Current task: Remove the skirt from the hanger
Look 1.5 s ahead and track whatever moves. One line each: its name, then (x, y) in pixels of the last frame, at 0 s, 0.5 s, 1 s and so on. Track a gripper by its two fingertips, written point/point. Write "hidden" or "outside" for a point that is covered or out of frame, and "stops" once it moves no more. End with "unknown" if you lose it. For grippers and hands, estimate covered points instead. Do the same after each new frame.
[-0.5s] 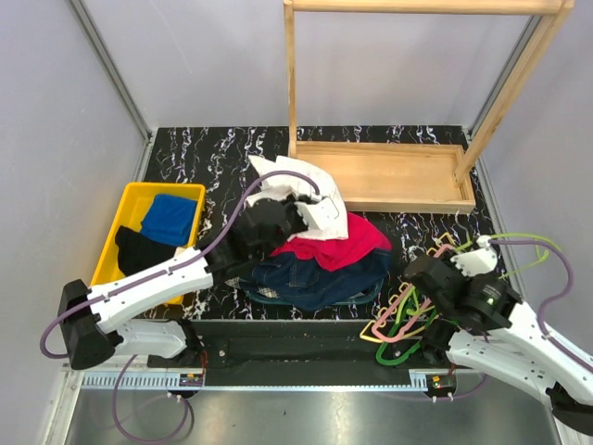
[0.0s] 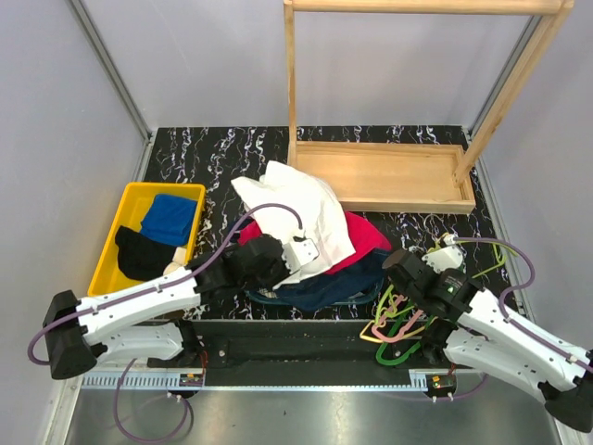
lime green hanger: (443, 276) (431, 277) (425, 278) (423, 278)
robot's left gripper: (287, 268)/(287, 268) (287, 259)/(295, 296) (272, 176)/(292, 215) (210, 124)/(249, 145)
robot's right gripper: (396, 273)/(396, 274) (379, 265)/(399, 283) (374, 212)/(402, 227) (330, 155)/(359, 153)

